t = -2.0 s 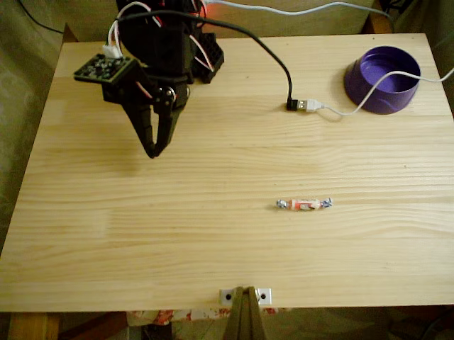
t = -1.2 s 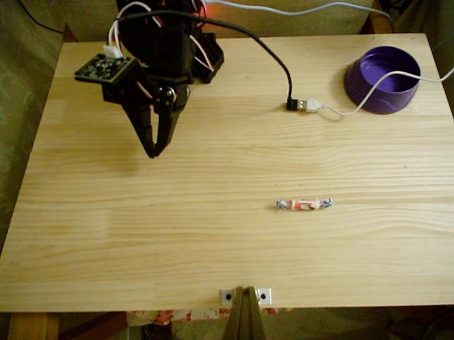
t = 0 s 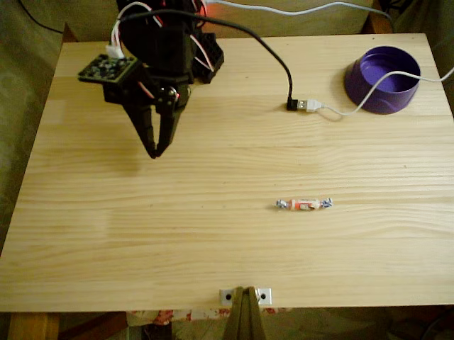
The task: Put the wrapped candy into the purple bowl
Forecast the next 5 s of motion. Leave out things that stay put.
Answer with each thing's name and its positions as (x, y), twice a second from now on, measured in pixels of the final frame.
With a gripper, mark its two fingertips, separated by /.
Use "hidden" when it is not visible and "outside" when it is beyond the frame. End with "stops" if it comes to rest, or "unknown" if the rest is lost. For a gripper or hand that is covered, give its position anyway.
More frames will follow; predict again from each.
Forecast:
wrapped candy: (304, 205) (304, 205) (304, 205) (304, 205) (304, 205) (304, 205) (304, 205) (304, 205) (303, 208) (309, 215) (326, 216)
gripper: (156, 160)/(156, 160) (139, 155)/(139, 155) (169, 176)/(170, 175) (234, 198)/(234, 198) (285, 210)/(286, 209) (306, 203)/(305, 193) (304, 212)/(302, 182) (301, 218)/(300, 187) (299, 221)/(299, 194) (293, 223)/(294, 212) (299, 215)/(301, 206)

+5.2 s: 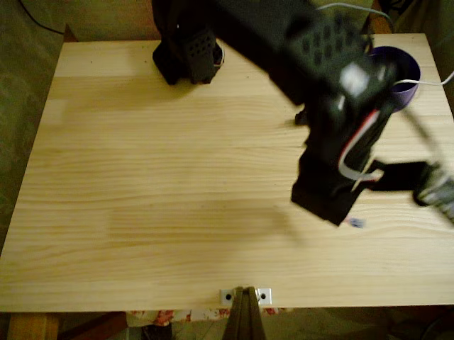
wrapped candy: (333, 217) (393, 125) (416, 31) (394, 65) (394, 65) (394, 72) (390, 76) (387, 80) stops
gripper: (319, 214)/(323, 205) (418, 69)/(422, 58) (407, 52)/(406, 43) (388, 76)/(386, 69) (393, 76)/(390, 69) (393, 77)/(388, 65) (400, 78)/(400, 78) (339, 136)/(340, 136) (163, 171)/(163, 171) (149, 163)/(149, 163) (155, 162)/(155, 162)

